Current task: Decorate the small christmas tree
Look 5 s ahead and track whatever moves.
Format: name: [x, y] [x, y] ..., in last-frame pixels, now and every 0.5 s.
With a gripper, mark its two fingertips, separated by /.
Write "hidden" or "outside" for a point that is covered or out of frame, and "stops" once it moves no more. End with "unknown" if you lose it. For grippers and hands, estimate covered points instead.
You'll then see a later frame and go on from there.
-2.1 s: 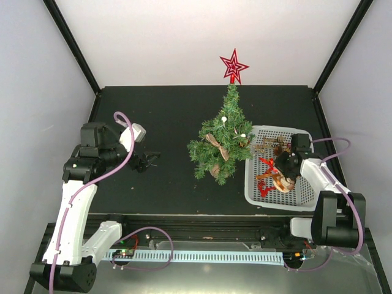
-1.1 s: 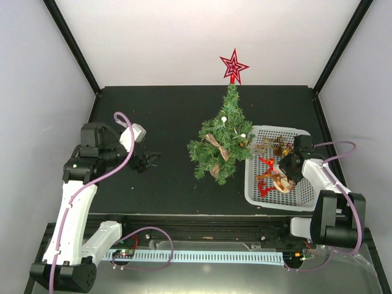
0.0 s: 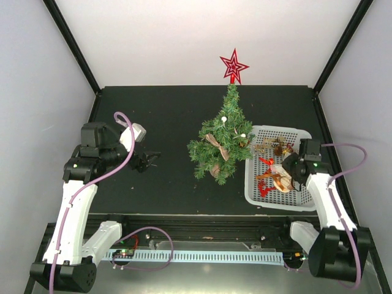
white lace bow: [282, 170] [282, 170] [282, 170] [282, 169] [280, 168] [280, 151] [269, 133] [237, 124] [196, 139] [189, 150] [183, 160]
robot's left gripper: [144, 138]/[160, 155] [144, 138]/[160, 155] [144, 138]/[160, 155] [144, 138]/[160, 155] [144, 138]/[160, 155] [144, 138]/[160, 154] [144, 138]/[159, 154] [143, 138]/[159, 154] [143, 138]/[159, 155] [152, 129]/[162, 153] [168, 130]/[167, 157]
robot's right gripper: [298, 164]/[303, 169] [298, 160]/[302, 165] [294, 163]/[298, 167] [290, 167]/[294, 171] [289, 168]/[289, 168] [292, 156]/[292, 156] [293, 141]/[293, 141] [253, 122]/[253, 122] [211, 136]/[211, 136] [206, 145]/[206, 145] [202, 153]/[202, 153]

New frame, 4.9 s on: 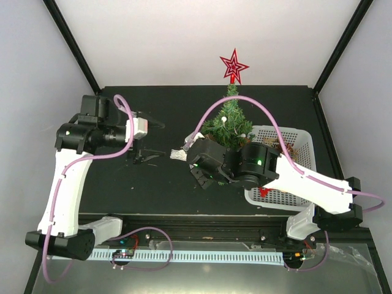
white lace bow: [184, 159] [179, 162] [180, 162] [183, 166] [185, 165] [192, 159] [197, 145] [199, 142] [202, 144] [199, 144] [195, 140]
robot's left gripper: [164, 127]/[165, 154] [178, 146]/[174, 162] [182, 156]/[180, 165] [183, 156]/[182, 159] [183, 158]/[183, 158] [188, 152]/[188, 152] [195, 133]/[195, 133] [198, 134]/[198, 134] [199, 136]/[199, 136] [193, 135]/[193, 135] [190, 134]/[190, 134]
robot's right gripper: [203, 152]/[203, 152] [196, 155]/[196, 155] [195, 157]/[195, 157] [197, 159]/[197, 159] [198, 159]/[200, 157] [220, 142]/[232, 137] [241, 134]/[255, 131] [242, 133]/[256, 130] [242, 133]/[256, 130] [241, 133]/[255, 130] [238, 133]/[252, 130]

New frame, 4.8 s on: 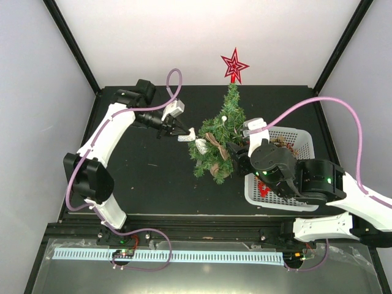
white lace bow: [194, 140] [197, 140] [200, 145] [200, 146] [201, 146] [202, 145] [201, 144] [200, 142] [201, 144] stops
robot's left gripper: [190, 134]/[190, 134] [194, 133]/[194, 133] [200, 136]/[200, 136] [204, 138]/[204, 138] [204, 136]/[204, 136] [204, 134]/[204, 140] [199, 129]/[200, 143] [194, 128]/[196, 144] [198, 135]/[199, 152] [202, 138]/[204, 155] [201, 135]/[203, 154]
robot's right gripper: [239, 133]/[253, 130] [238, 133]/[252, 130] [238, 134]/[252, 131] [237, 134]/[251, 131] [238, 135]/[252, 132] [237, 135]/[251, 133] [242, 136]/[256, 134] [243, 139]/[258, 136] [245, 141]/[260, 138] [247, 141]/[261, 139] [249, 142]/[263, 140]

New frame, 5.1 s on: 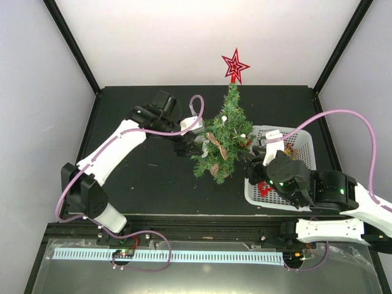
robot's left gripper: [200, 135]/[202, 154] [192, 135]/[193, 155] [172, 132]/[177, 152] [154, 133]/[164, 157] [151, 137]/[161, 158] [149, 138]/[159, 159] [146, 136]/[157, 155] stops
robot's right gripper: [250, 142]/[264, 140] [253, 144]/[268, 142] [280, 137]/[295, 140] [293, 146]/[302, 153] [286, 148]/[293, 154] [281, 146]/[288, 152] [273, 152]/[279, 157] [273, 151]/[277, 156] [273, 150]/[276, 154] [275, 152]/[276, 153] [281, 146]/[281, 147]

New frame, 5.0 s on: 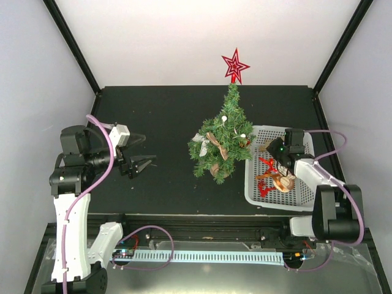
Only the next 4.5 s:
gold berry sprig: [273, 143] [278, 141] [271, 120] [249, 106] [240, 110] [237, 121] [241, 124] stops
robot's left gripper: [145, 137]/[155, 157] [144, 138]/[155, 157] [152, 142]/[161, 162] [151, 142]/[162, 161] [152, 143]/[162, 162] [152, 143]/[162, 162] [152, 143]/[162, 162] [152, 143]/[162, 162] [145, 138]/[157, 159] [140, 154]/[153, 179]
robot's right gripper: [281, 146]/[282, 146] [292, 143]/[292, 143] [297, 124]/[297, 124] [269, 101]/[269, 101] [260, 104]/[260, 104] [253, 115]/[253, 115] [257, 122]/[259, 123] [260, 119]/[269, 121] [262, 119]/[290, 123] [305, 144]/[333, 146]

